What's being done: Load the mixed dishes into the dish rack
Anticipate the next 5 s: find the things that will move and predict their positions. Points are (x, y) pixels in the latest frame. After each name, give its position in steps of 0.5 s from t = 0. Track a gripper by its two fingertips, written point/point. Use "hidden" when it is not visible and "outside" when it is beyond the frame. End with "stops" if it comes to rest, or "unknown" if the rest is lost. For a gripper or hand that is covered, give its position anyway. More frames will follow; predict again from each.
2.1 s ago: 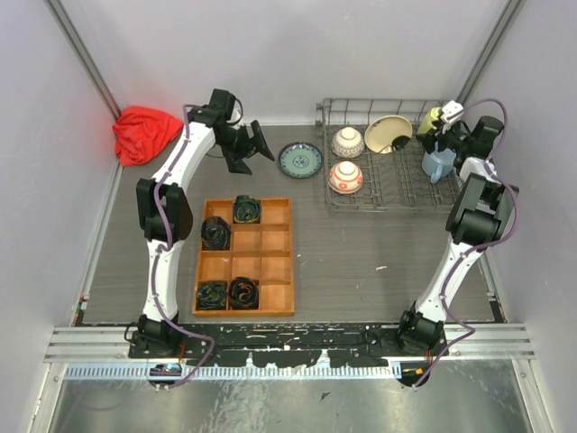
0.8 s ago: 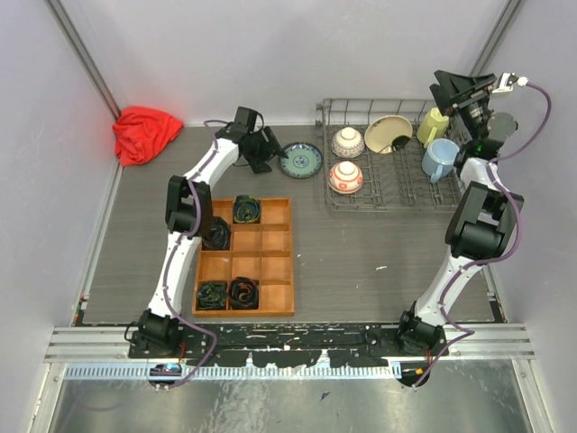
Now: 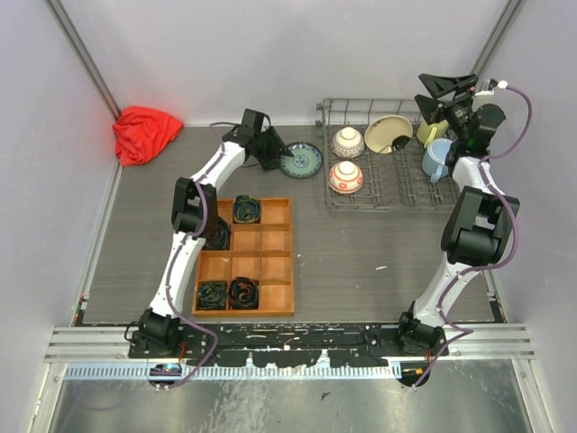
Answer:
blue-green patterned plate: (300, 160) (300, 156) (294, 170) (280, 152) (289, 146) (292, 144) (292, 146) (295, 148) (300, 148) (336, 142) (379, 145)
robot's left gripper: (281, 166)/(292, 156) (283, 164)/(283, 164) (274, 177)/(274, 177) (259, 159)/(259, 159) (265, 148)/(265, 148) (267, 153)/(267, 153) (267, 153)/(267, 153) (271, 155)/(271, 155) (277, 157)/(277, 157) (259, 161)/(274, 149) (247, 172)/(261, 158)
robot's right gripper: (420, 76)/(416, 96) (418, 80)/(414, 100) (394, 90)/(396, 109) (348, 114)/(357, 124) (325, 138)/(333, 142) (324, 144)/(334, 145) (325, 142)/(334, 144) (313, 143)/(320, 143) (317, 146)/(318, 146) (354, 130)/(355, 130) (403, 131)/(404, 130)

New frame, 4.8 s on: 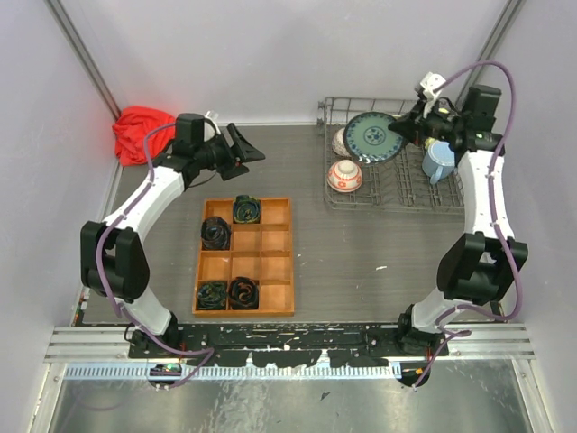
blue-green patterned plate: (373, 137) (386, 154) (396, 144) (396, 147) (396, 150) (395, 152) stops
orange compartment tray: (244, 257) (244, 257) (244, 257) (244, 257) (244, 257) (244, 257) (244, 257) (244, 257) (244, 257) (252, 241) (265, 215)
dark green rolled tie: (246, 209) (246, 209) (246, 209) (246, 209) (246, 209) (246, 209) (246, 209) (246, 209) (246, 209) (255, 195) (270, 171)
black rolled tie: (215, 233) (215, 233) (215, 233) (215, 233) (215, 233) (215, 233) (215, 233) (215, 233) (215, 233) (224, 217) (239, 190)
dark green rolled tie: (212, 295) (212, 295) (212, 295) (212, 295) (212, 295) (212, 295) (212, 295) (212, 295) (212, 295) (219, 276) (232, 244)
black and red rolled tie: (243, 293) (243, 293) (243, 293) (243, 293) (243, 293) (243, 293) (243, 293) (243, 293) (243, 293) (250, 275) (261, 244)
robot's left gripper: (249, 169)/(264, 156) (247, 175)/(261, 161) (247, 184)/(263, 169) (249, 181)/(265, 168) (251, 183)/(267, 169) (253, 184)/(268, 170) (251, 183)/(268, 170) (240, 190)/(246, 187) (219, 206)/(219, 206) (232, 208)/(232, 208) (264, 163)/(264, 163)
robot's right gripper: (390, 125)/(391, 124) (399, 144)/(400, 143) (407, 131)/(407, 129) (405, 136)/(406, 135) (405, 143)/(406, 139) (405, 147)/(408, 137) (413, 157)/(425, 131) (414, 123)/(434, 108) (389, 101)/(397, 95) (366, 107)/(376, 97) (349, 124)/(363, 118)

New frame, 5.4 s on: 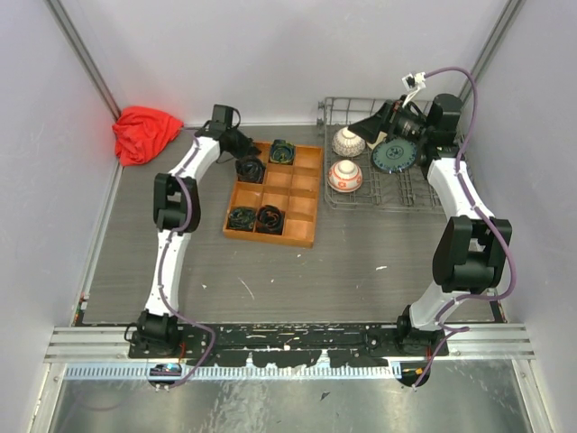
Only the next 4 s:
robot's left gripper: (257, 151)/(257, 151) (223, 111)/(243, 94) (179, 173)/(206, 160) (155, 223)/(185, 215) (164, 222)/(192, 218) (167, 209)/(194, 206) stops
robot's right gripper: (349, 127)/(364, 121) (345, 135)/(364, 131) (355, 175)/(385, 173) (351, 217)/(380, 209) (363, 220)/(394, 215) (380, 234)/(410, 236) (379, 215)/(408, 217) (377, 212)/(407, 213) unknown

